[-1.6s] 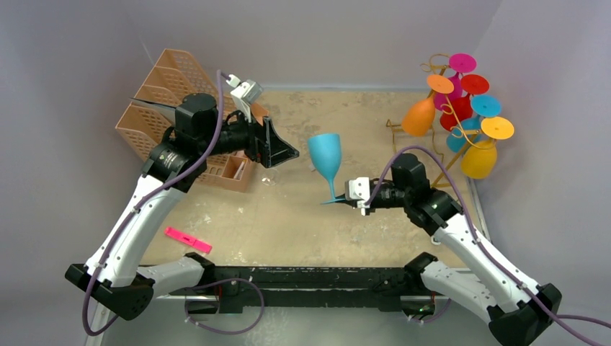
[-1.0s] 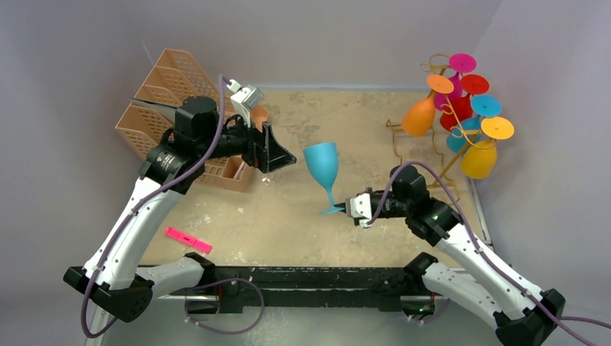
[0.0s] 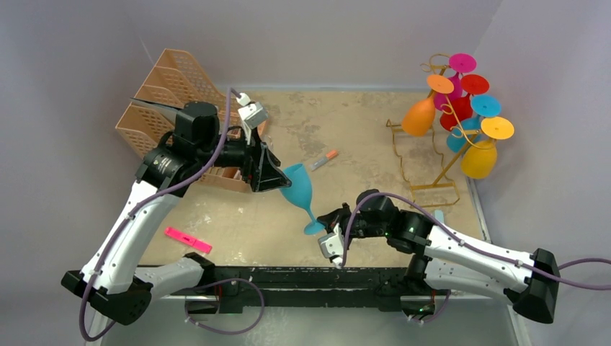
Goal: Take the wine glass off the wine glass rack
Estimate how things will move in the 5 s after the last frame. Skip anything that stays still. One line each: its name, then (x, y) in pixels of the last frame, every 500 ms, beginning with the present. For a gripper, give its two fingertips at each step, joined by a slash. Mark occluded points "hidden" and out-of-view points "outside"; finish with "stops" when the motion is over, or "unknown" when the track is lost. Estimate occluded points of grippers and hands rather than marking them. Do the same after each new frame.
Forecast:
blue wine glass: (300, 193) (295, 196) (291, 199) (284, 196) (269, 193) (257, 193) (255, 188) stops
robot's left gripper: (282, 163)/(291, 181) (289, 181)/(294, 193) (292, 194)/(292, 195) (288, 196)/(288, 197) (273, 189)/(274, 189) (267, 184)/(267, 185) (265, 181)/(266, 182) (263, 181)/(265, 183) (259, 180)/(267, 186) (254, 168)/(269, 178) (242, 162)/(264, 177)
robot's right gripper: (317, 221)/(317, 221) (314, 220)/(314, 220) (311, 222)/(311, 222) (315, 227)/(310, 215) (323, 231)/(318, 215) (319, 218)/(322, 195) (328, 200)/(347, 173) (331, 198)/(353, 175) (333, 199)/(356, 176) (331, 198)/(355, 176) (332, 188)/(359, 165)

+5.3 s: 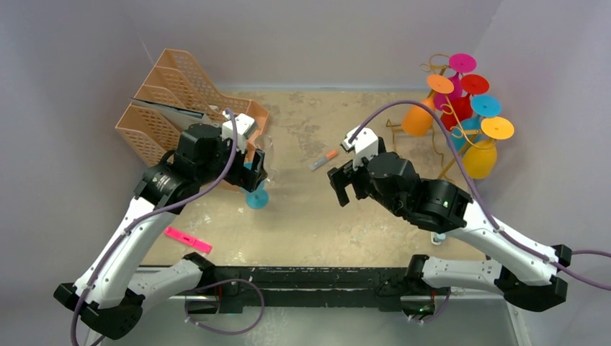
robot's left gripper: (241, 159)/(266, 174) (241, 161)/(268, 171) (231, 160)/(260, 168) (232, 138)/(263, 146) (240, 130)/(270, 142) (249, 130)/(277, 142) (252, 131)/(280, 143) (256, 129)/(284, 141) (268, 130)/(293, 143) (271, 132)/(294, 145) (273, 135)/(296, 148)
robot's right gripper: (332, 181)/(360, 160) (339, 153)/(372, 135) (350, 133)/(384, 117) (363, 125)/(395, 113) (373, 109)/(403, 105) (384, 110)/(407, 109) (387, 116)/(409, 116) (392, 118)/(418, 117) (401, 111)/(428, 110) (424, 93)/(455, 96) (445, 77)/(468, 87)

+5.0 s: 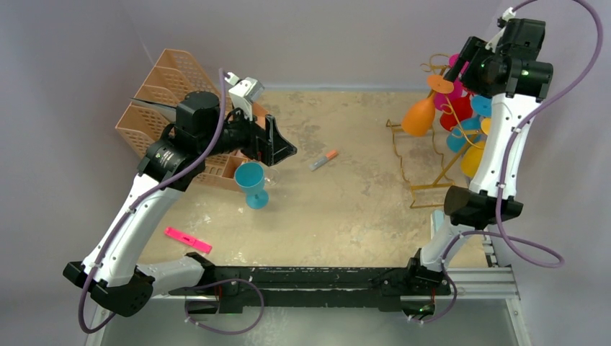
orange wine glass: (424, 109) (424, 109) (424, 109) (424, 110) (432, 108) (438, 106) (428, 102) (411, 96) (369, 106) (343, 130) (326, 160)
robot's left gripper: (273, 135)/(296, 148) (271, 136)/(295, 148) (271, 137)/(295, 149) (271, 136)/(295, 148) (272, 136)/(295, 148) (272, 137)/(296, 148) (270, 135)/(293, 147) (270, 137)/(293, 148) (262, 139)/(287, 146) (253, 140)/(279, 145) (271, 146)/(293, 153)
robot's right gripper: (446, 76)/(468, 86) (441, 79)/(455, 88) (442, 80)/(449, 86) (444, 81)/(452, 89) (439, 83)/(443, 89) (444, 80)/(444, 80) (439, 76)/(439, 76) (431, 67)/(431, 67) (384, 82)/(384, 82) (349, 129)/(349, 129) (343, 185)/(343, 185)

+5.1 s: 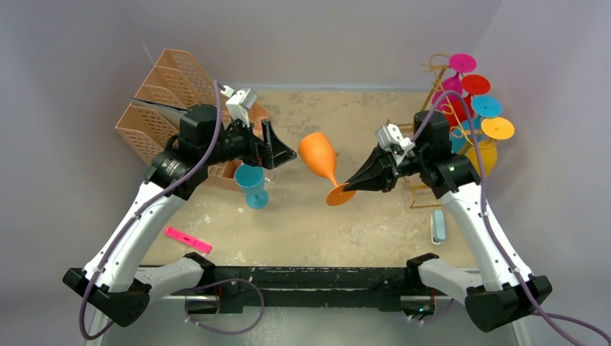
orange wine glass: (324, 164) (324, 167) (327, 170) (328, 172) (328, 173) (324, 176) (318, 180) (317, 181) (320, 180) (318, 171) (312, 172)
robot's left gripper: (273, 147)/(295, 153) (284, 147)/(301, 154) (298, 142)/(308, 152) (301, 145)/(309, 155) (302, 145)/(311, 154) (314, 157)/(312, 165) (308, 174)/(307, 175) (309, 173)/(309, 174) (309, 175)/(308, 176) (308, 167)/(309, 168) (310, 168)/(311, 169)
robot's right gripper: (344, 186)/(344, 186) (347, 195)/(347, 195) (352, 202)/(352, 202) (352, 201)/(352, 201) (353, 204)/(353, 204) (353, 206)/(353, 206) (352, 207)/(352, 207) (353, 207)/(352, 204) (356, 211)/(354, 202) (359, 216)/(355, 203) (356, 202)/(355, 191)

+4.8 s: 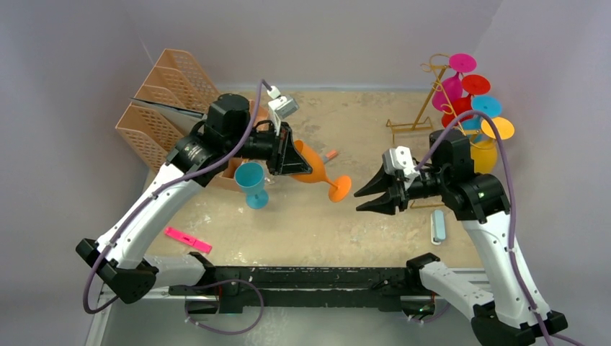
orange wine glass: (314, 169) (308, 176) (302, 170) (300, 160) (300, 142) (287, 141) (282, 140) stops
robot's left gripper: (312, 167)/(312, 168) (309, 175)/(310, 176) (304, 170)/(305, 170) (312, 157)/(313, 158) (309, 135)/(310, 135) (299, 137)/(300, 138) (293, 136)/(294, 137) (290, 136)/(293, 138) (285, 135)/(296, 140) (282, 120)/(298, 127) (277, 127)/(296, 137)
robot's right gripper: (356, 207)/(354, 196) (351, 175)/(355, 164) (356, 149)/(374, 139) (364, 143)/(388, 135) (372, 144)/(397, 135) (372, 142)/(397, 132) (371, 143)/(396, 133) (369, 141)/(394, 132) (366, 139)/(391, 131) (357, 139)/(383, 135) (393, 117)/(430, 111)

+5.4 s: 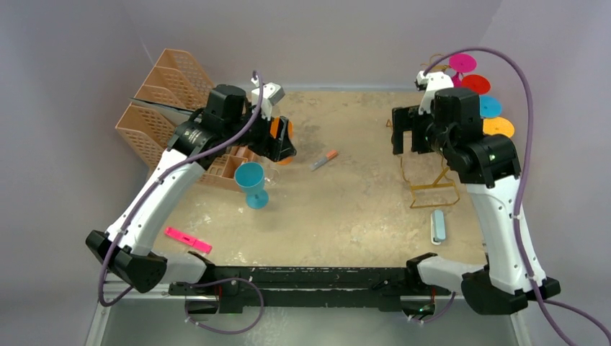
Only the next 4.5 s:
robot's left gripper: (276, 140)/(295, 151) (274, 151)/(292, 162) (268, 151)/(287, 162) (265, 152)/(285, 164) (263, 153)/(284, 164) (261, 149)/(282, 160) (258, 142)/(281, 154) (254, 142)/(278, 154) (248, 145)/(272, 157) (249, 146)/(274, 157)
robot's right gripper: (394, 138)/(429, 132) (368, 178)/(397, 169) (377, 167)/(404, 161) (372, 158)/(398, 154) (379, 158)/(404, 155) (375, 158)/(401, 156) (359, 144)/(383, 141) (375, 153)/(401, 147) (381, 163)/(406, 158) (371, 163)/(395, 160)

